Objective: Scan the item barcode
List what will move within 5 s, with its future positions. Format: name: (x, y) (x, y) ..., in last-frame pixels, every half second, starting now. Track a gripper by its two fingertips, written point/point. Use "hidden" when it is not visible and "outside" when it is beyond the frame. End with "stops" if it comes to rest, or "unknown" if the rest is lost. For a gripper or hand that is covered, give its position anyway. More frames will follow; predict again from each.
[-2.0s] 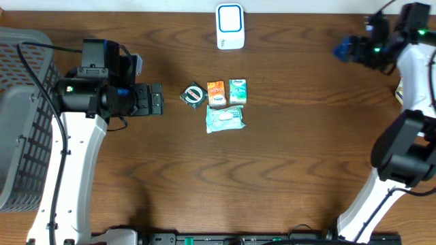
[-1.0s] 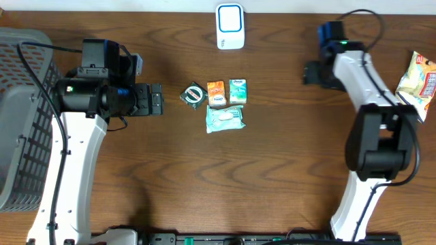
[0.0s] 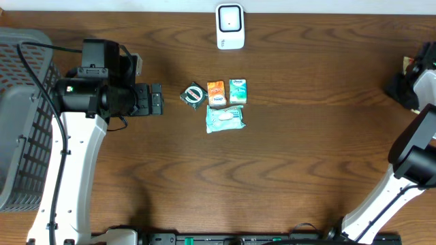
green tissue pack: (238, 91) (238, 91) (238, 91) (238, 91) (238, 91) (238, 92) (239, 86) (240, 78) (241, 76) stops
robot's right gripper: (397, 96)/(408, 103) (363, 81)/(375, 92) (279, 73)/(301, 82) (240, 79)/(261, 82) (235, 88)/(252, 92) (237, 93)/(244, 95) (246, 92)/(246, 92) (243, 80)/(243, 80) stops

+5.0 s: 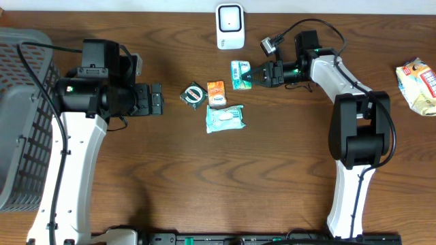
green tissue pack: (241, 75) (241, 75) (239, 76) (238, 77) (238, 78) (249, 89) (272, 96) hidden hidden hidden hidden
robot's right gripper: (243, 77)/(243, 77) (243, 77)/(243, 77) (241, 78)/(241, 78) (241, 79)/(241, 79) (241, 80)/(241, 80) (249, 92)/(249, 92) (282, 94)/(282, 94) (261, 80)/(261, 80) (246, 22)/(246, 22) outside (235, 13)/(235, 13)

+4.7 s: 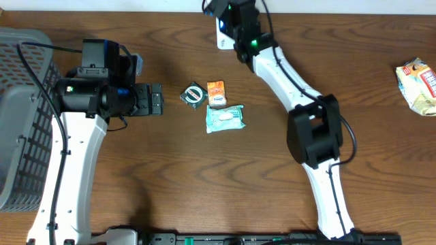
robot's right gripper: (233, 9)/(233, 9) (238, 13)/(238, 13) (240, 18)/(240, 18) outside (406, 60)/(406, 60) (396, 84)/(423, 94) (365, 49)/(382, 65) (287, 51)/(303, 58) (213, 62)/(241, 60) (204, 74)/(234, 68) (206, 74)/(236, 68)

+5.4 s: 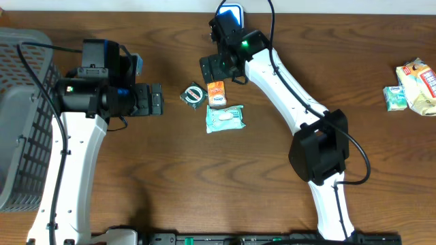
orange tissue pack: (217, 93) (217, 93) (217, 93) (218, 94) (220, 94) (221, 95) (220, 95) (220, 95) (220, 96) (222, 96) (235, 90)
robot's right gripper: (206, 74)/(236, 68) (204, 71)/(235, 64) (204, 68)/(234, 62) (212, 87)/(228, 84) (222, 89)/(228, 89) (226, 88)/(240, 93) (218, 93)/(228, 95) (224, 94)/(228, 95) (224, 97)/(224, 97) (226, 97)/(226, 97) (237, 87)/(237, 87)

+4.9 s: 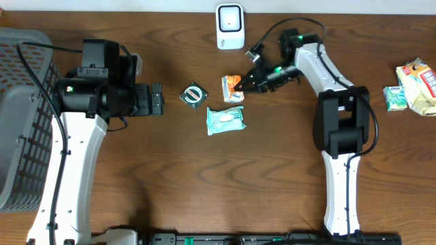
orange tissue pack: (233, 88) (244, 96) (258, 104) (278, 112) (278, 112) (278, 112) (278, 113) (279, 113) (262, 107) (236, 97) (234, 95)
robot's right gripper: (236, 88)/(236, 88) (241, 88)/(241, 88) (269, 108)/(270, 109) (288, 108)/(295, 109) (257, 104)/(284, 104) (245, 112)/(272, 107) (262, 105)/(282, 103) (273, 115)/(278, 114) (256, 104)/(256, 104) (247, 97)/(247, 97) (255, 98)/(261, 100)

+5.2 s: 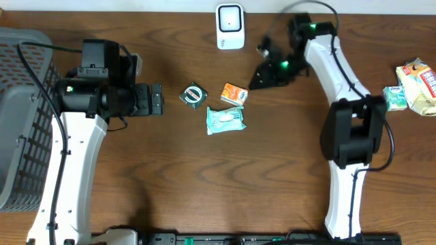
orange tissue pack: (234, 95) (234, 95) (233, 96) (239, 96) (241, 97) (240, 98) (240, 98) hidden hidden (249, 91) (261, 107)
robot's right gripper: (249, 86)/(259, 85) (226, 99)/(238, 89) (232, 104)/(239, 97) (240, 104)/(240, 104) (261, 86)/(261, 86) (248, 97)/(256, 96) (228, 106)/(238, 98) (233, 106)/(244, 98) (243, 104)/(243, 104) (248, 94)/(248, 94) (272, 106)/(278, 110)

